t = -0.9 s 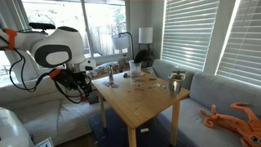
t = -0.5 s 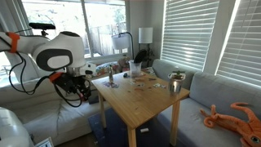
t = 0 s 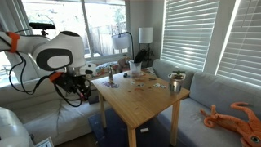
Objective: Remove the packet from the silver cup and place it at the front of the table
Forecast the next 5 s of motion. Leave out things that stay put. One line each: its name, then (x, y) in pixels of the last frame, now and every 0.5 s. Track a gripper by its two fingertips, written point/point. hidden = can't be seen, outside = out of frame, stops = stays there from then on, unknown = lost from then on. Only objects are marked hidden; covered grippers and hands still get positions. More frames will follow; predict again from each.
gripper: (87, 100)/(77, 93) (84, 111)/(77, 102) (81, 120)/(77, 110) (81, 120)/(77, 110) (100, 84)/(95, 77) (123, 60)/(116, 54) (128, 59)/(122, 53) (148, 61)/(145, 51) (162, 63)/(161, 53) (170, 71)/(169, 61) (174, 73)/(172, 63)

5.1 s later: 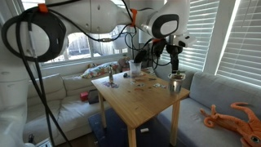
snack packet: (176, 82) (176, 82) (176, 81) (176, 74) (163, 56) (152, 56) (145, 75) (137, 93) (134, 99) (138, 99) (145, 98)
gripper: (174, 74)/(173, 64) (175, 76)/(174, 69) (174, 77)/(174, 74) (174, 69)/(174, 69) (159, 43)/(159, 43) (154, 56)/(154, 55) (137, 90)/(137, 90) (133, 95)/(133, 95) (131, 93)/(131, 93) (134, 93)/(134, 93) (142, 91)/(142, 91)

